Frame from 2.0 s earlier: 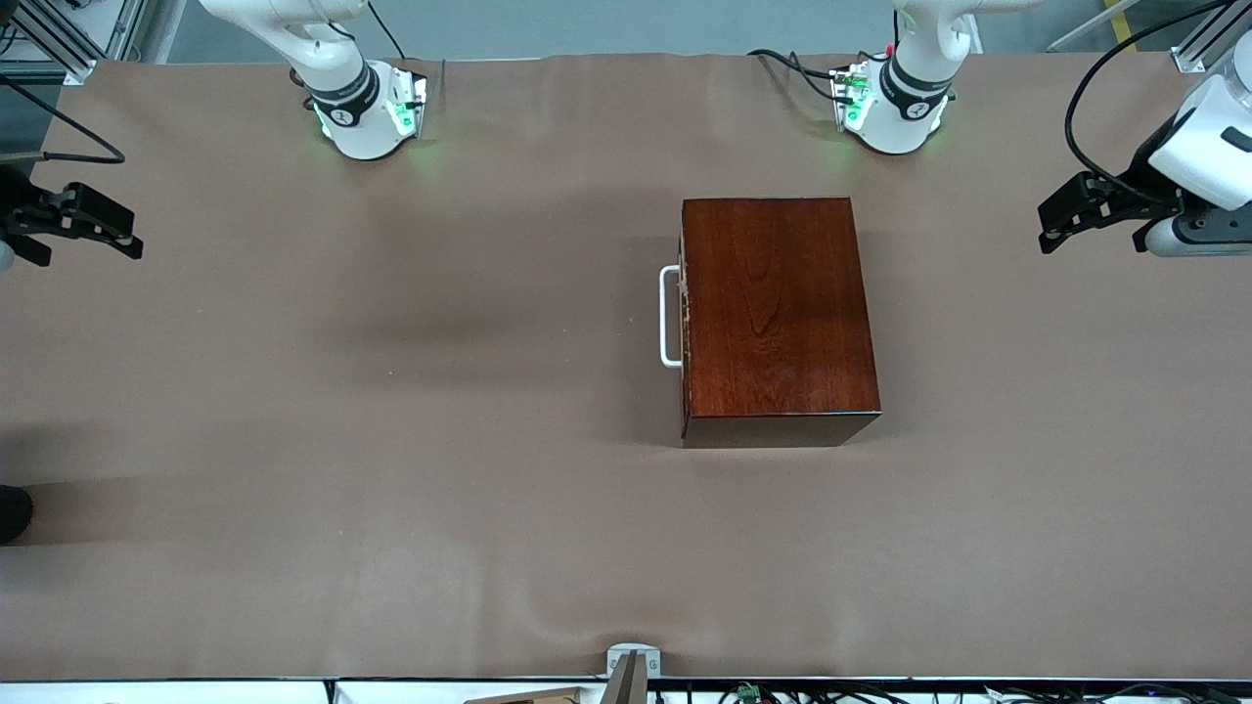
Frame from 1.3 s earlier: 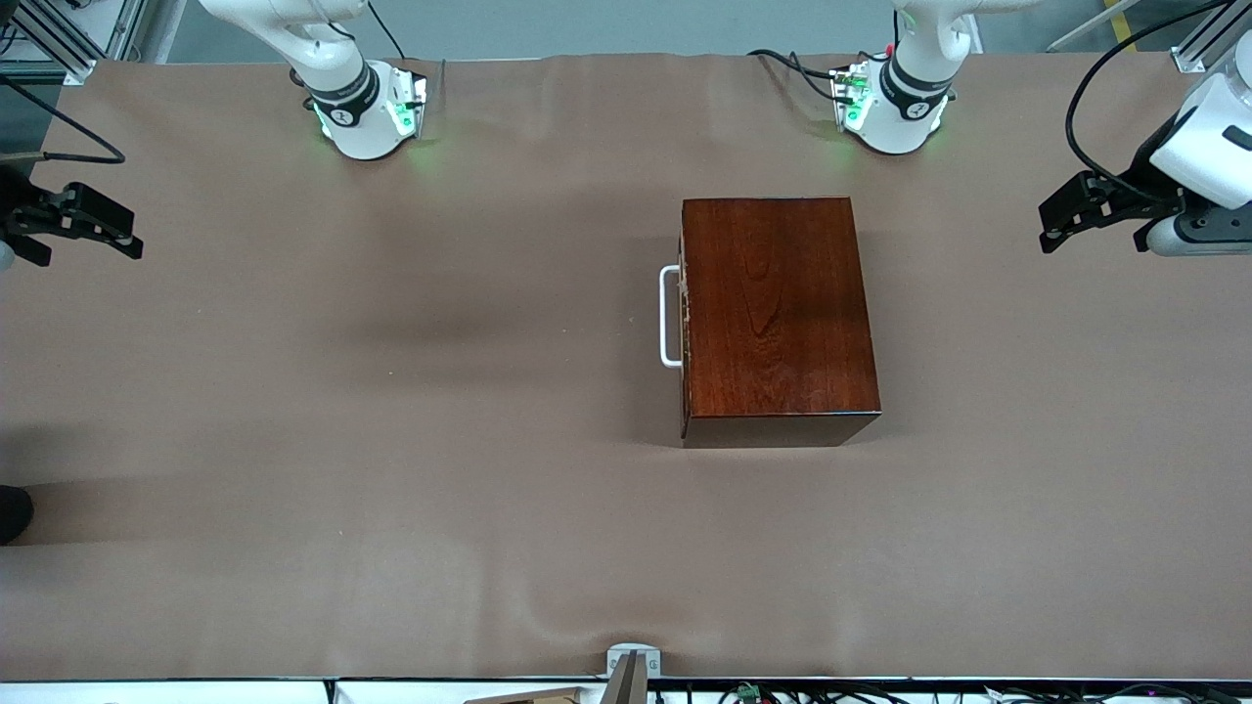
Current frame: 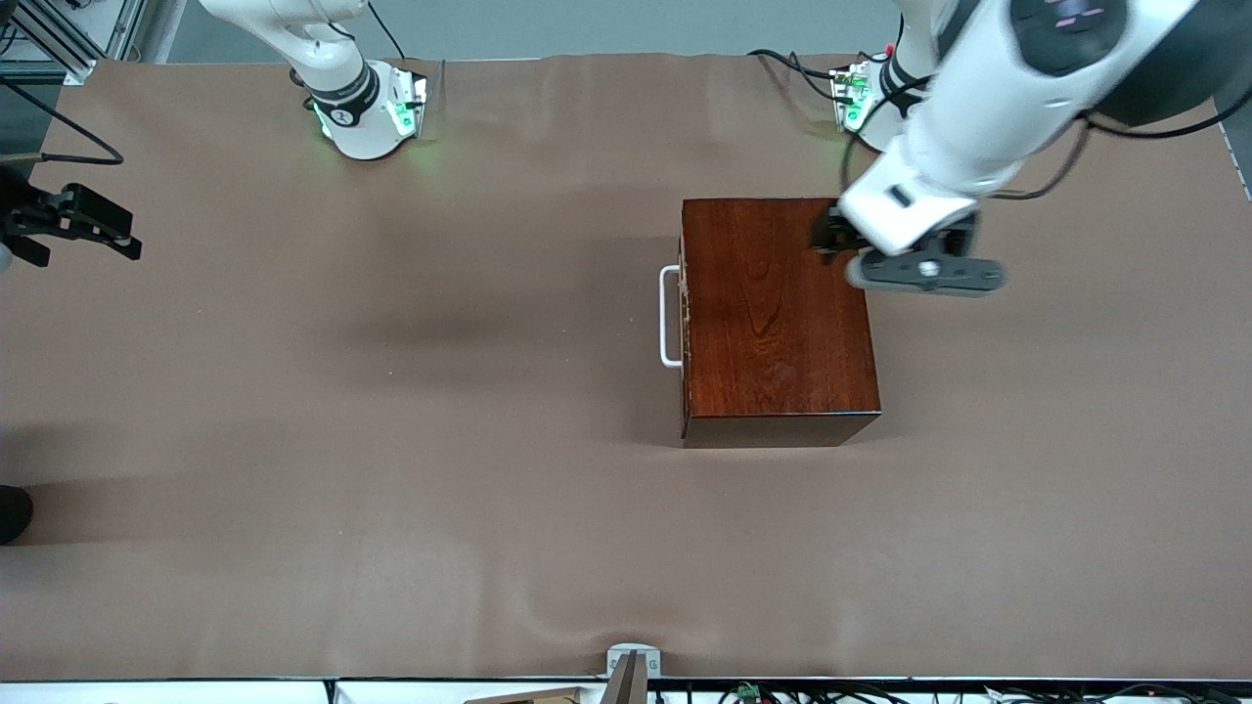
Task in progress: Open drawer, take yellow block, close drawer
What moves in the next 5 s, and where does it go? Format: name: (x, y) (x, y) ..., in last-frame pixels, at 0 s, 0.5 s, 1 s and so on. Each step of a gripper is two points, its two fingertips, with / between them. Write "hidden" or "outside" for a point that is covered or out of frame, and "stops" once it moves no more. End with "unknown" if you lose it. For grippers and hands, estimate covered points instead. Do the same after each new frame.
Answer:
wooden drawer with white handle: (755, 321) (755, 321) (755, 321) (755, 321) (755, 321) (755, 321) (749, 321) (729, 321) (710, 321) (690, 321) (687, 321)
robot's left gripper: (825, 258)/(903, 265) (691, 274)/(762, 280) (620, 293)/(685, 300) (601, 305)/(657, 306) (609, 310)/(663, 309) (615, 314)/(667, 310) (615, 318)/(667, 312) (598, 327)/(651, 316) (566, 326)/(619, 315) (545, 327)/(599, 316) (538, 328)/(592, 318)
robot's right gripper: (52, 259)/(137, 252) (51, 259)/(136, 253) (51, 259)/(136, 253) (51, 259)/(136, 253) (52, 260)/(137, 254) (56, 263)/(140, 256) (59, 266)/(143, 259) (63, 269)/(146, 262) (60, 272)/(143, 266) (67, 280)/(150, 272) (98, 300)/(178, 291)

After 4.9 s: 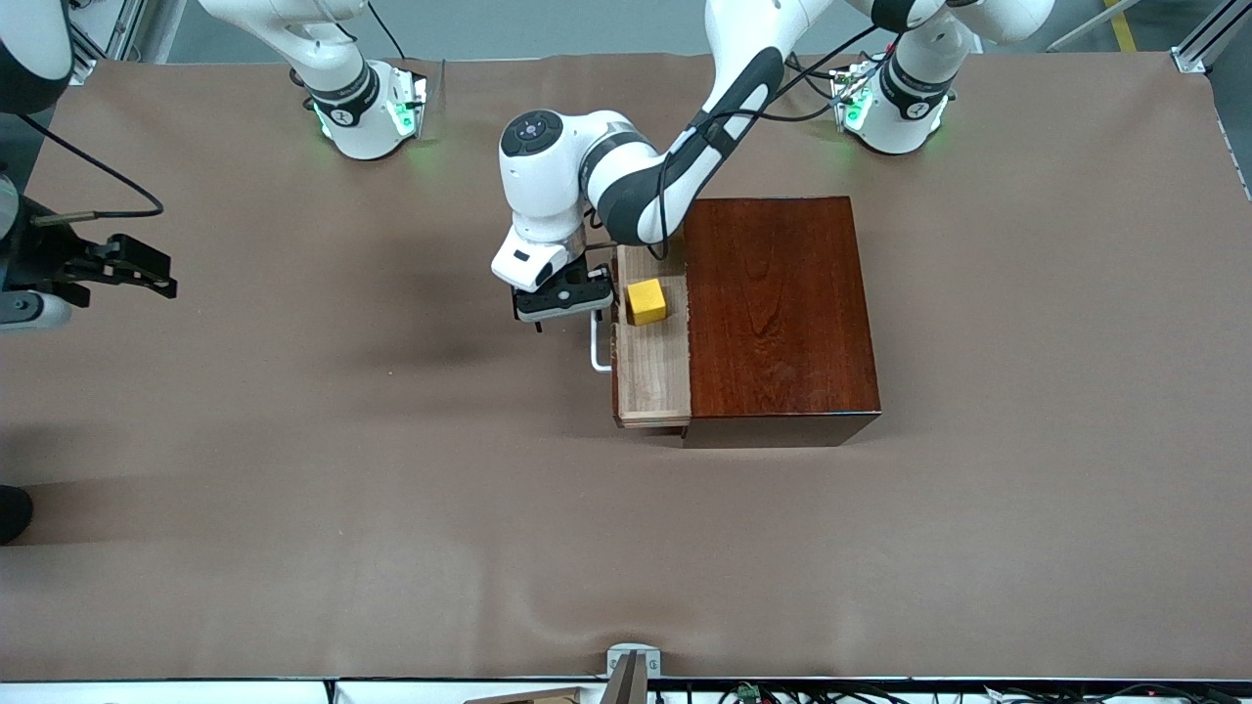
robot's left gripper: (540, 328)/(595, 317) (526, 316)/(586, 304) (635, 299)/(706, 278) (815, 310)/(896, 287) (941, 287)/(1028, 269) (1032, 263)/(1120, 251) (1059, 263)/(1147, 251) (1048, 259)/(1137, 255) (1040, 259)/(1128, 259) stops
robot's right gripper: (93, 299)/(173, 290) (118, 298)/(195, 292) (172, 291)/(242, 296) (222, 282)/(284, 301) (313, 264)/(369, 298) (402, 259)/(449, 302) (483, 252)/(524, 300) (545, 256)/(575, 308) (607, 262)/(630, 313) (622, 268)/(638, 320) (635, 279)/(643, 332)

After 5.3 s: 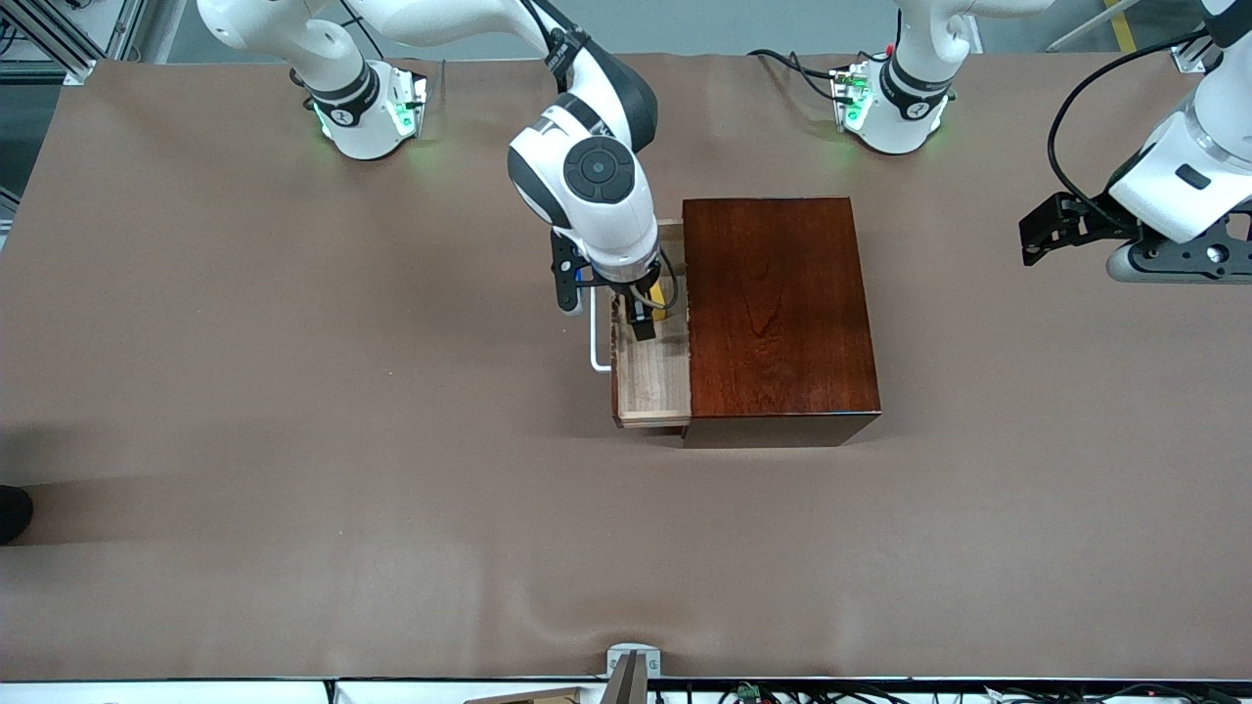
yellow block: (646, 301) (646, 301) (646, 301) (648, 303) (641, 310) (617, 322) (571, 333) (492, 348) (410, 371) (338, 392) (288, 408)
robot's left gripper: (1032, 258)/(1119, 259) (1026, 258)/(1113, 260) (1015, 257)/(1101, 260) (1011, 253)/(1096, 257) (957, 241)/(1043, 249) (892, 236)/(974, 234) (775, 248)/(848, 233) (660, 292)/(721, 264) (578, 332)/(628, 297) (528, 352)/(568, 317) (526, 360)/(560, 324)
robot's right gripper: (638, 276)/(647, 329) (643, 271)/(652, 322) (641, 276)/(649, 318) (645, 287)/(651, 317) (642, 293)/(646, 325) (617, 307)/(620, 341) (564, 321)/(575, 355) (483, 335)/(502, 366) (384, 366)/(412, 392) (311, 387)/(342, 407) (264, 405)/(298, 416)

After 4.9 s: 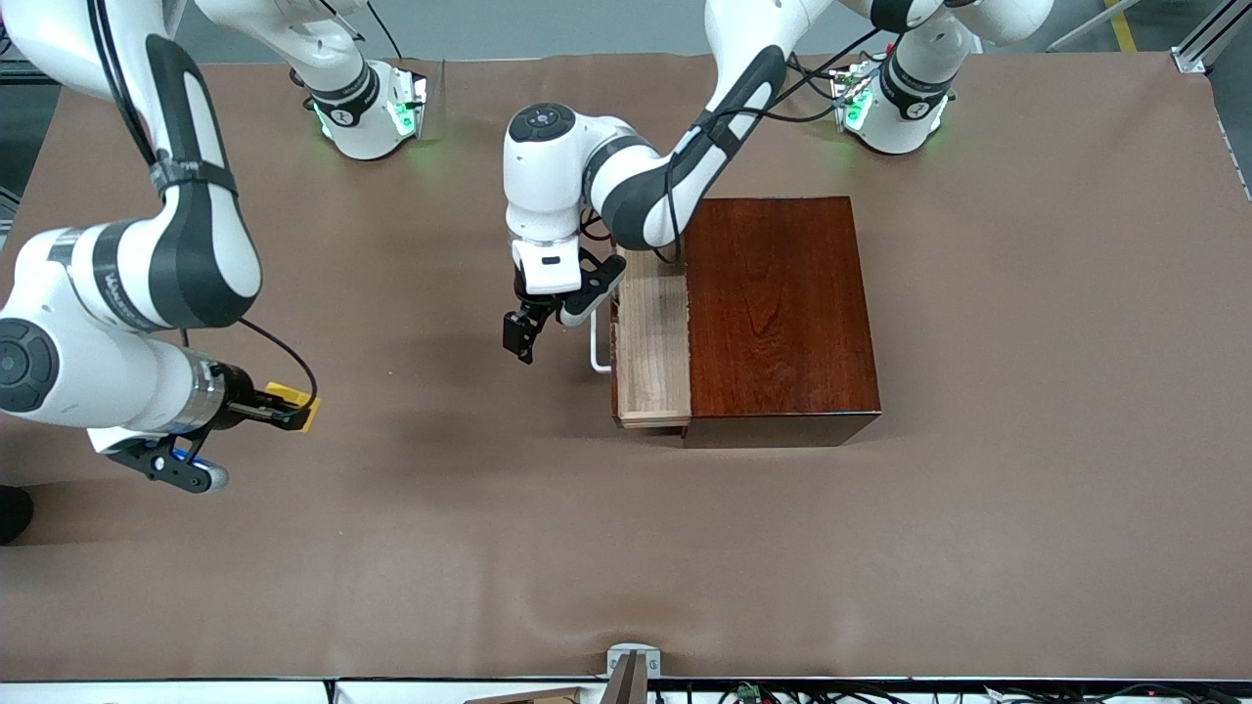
wooden drawer with white handle: (687, 321) (687, 321) (693, 321) (727, 321) (746, 321) stops
yellow block: (291, 407) (265, 413) (247, 414) (255, 413) stops
robot's left gripper: (526, 361)/(560, 325) (541, 358)/(571, 321) (562, 360)/(589, 320) (607, 374)/(628, 328) (631, 371)/(649, 324) (643, 375)/(659, 326) (628, 369)/(657, 324) (610, 362)/(654, 321) (675, 369)/(735, 330) (831, 349)/(906, 318) (963, 323)/(1051, 304)
robot's right gripper: (269, 401)/(303, 414) (243, 409)/(277, 416) (228, 413)/(259, 416) (234, 412)/(264, 413) (242, 411)/(271, 412) (238, 410)/(276, 411) (215, 418)/(268, 418) (181, 425)/(239, 424) (147, 433)/(210, 432) (92, 413)/(164, 405) (51, 368)/(133, 357)

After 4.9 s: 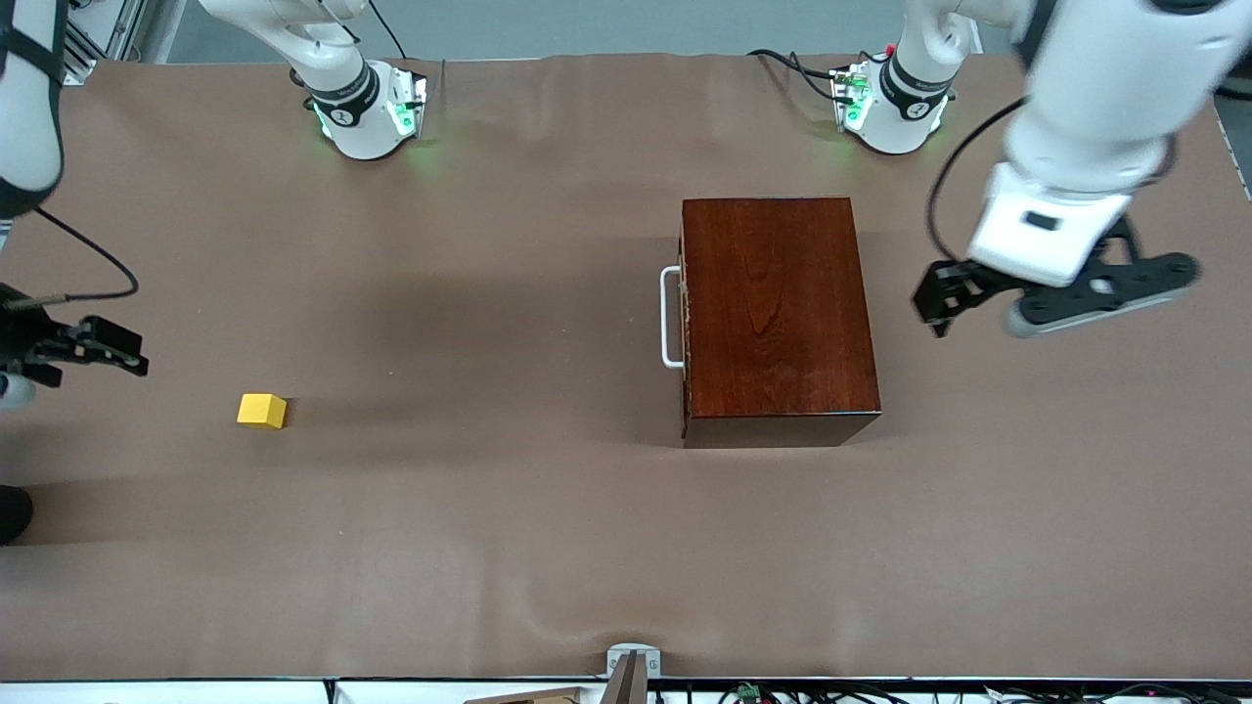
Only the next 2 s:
robot's left gripper: (937, 330)/(1023, 307) (1000, 301)/(1088, 290) (1010, 246)/(1096, 242) (1028, 228)/(1114, 224) (1034, 227)/(1121, 222)
robot's right gripper: (62, 380)/(142, 370) (33, 334)/(117, 324) (17, 284)/(101, 274) (49, 283)/(138, 268) (28, 278)/(114, 265)

